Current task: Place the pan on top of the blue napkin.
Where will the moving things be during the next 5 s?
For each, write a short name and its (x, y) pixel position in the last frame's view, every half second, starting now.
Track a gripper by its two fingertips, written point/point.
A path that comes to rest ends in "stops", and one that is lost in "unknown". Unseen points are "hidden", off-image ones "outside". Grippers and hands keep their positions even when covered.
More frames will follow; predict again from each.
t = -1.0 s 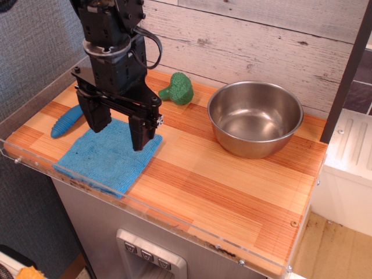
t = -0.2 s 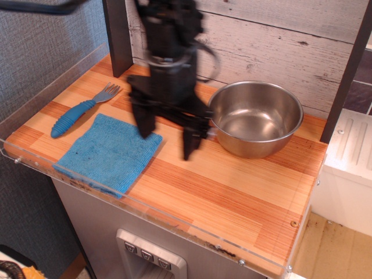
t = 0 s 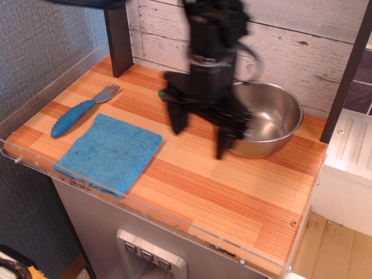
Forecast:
steel bowl: (255, 119) (255, 119) (255, 119) (254, 119) (248, 121) (173, 94) (98, 67) (76, 103) (75, 133) (80, 125) (96, 120)
black robot gripper: (177, 133)/(220, 158) (249, 121)/(292, 144) (265, 128)/(305, 149) (268, 144)/(294, 162) (272, 145)/(282, 155) (205, 117)/(215, 125) (138, 89)/(148, 95) (110, 132)/(120, 138) (104, 163)/(113, 169) (108, 153)/(118, 159) (124, 148)/(134, 153)

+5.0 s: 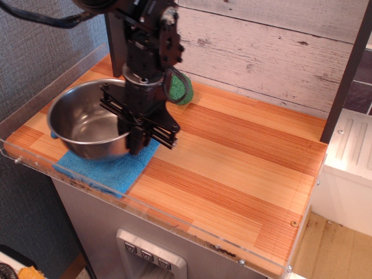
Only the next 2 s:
steel bowl: (96, 120) (105, 130) (100, 134) (101, 136) (103, 138)
black robot gripper: (124, 148)/(134, 153) (131, 161)/(140, 167) (126, 163)/(136, 169) (120, 140)/(147, 151) (114, 117)/(158, 134)

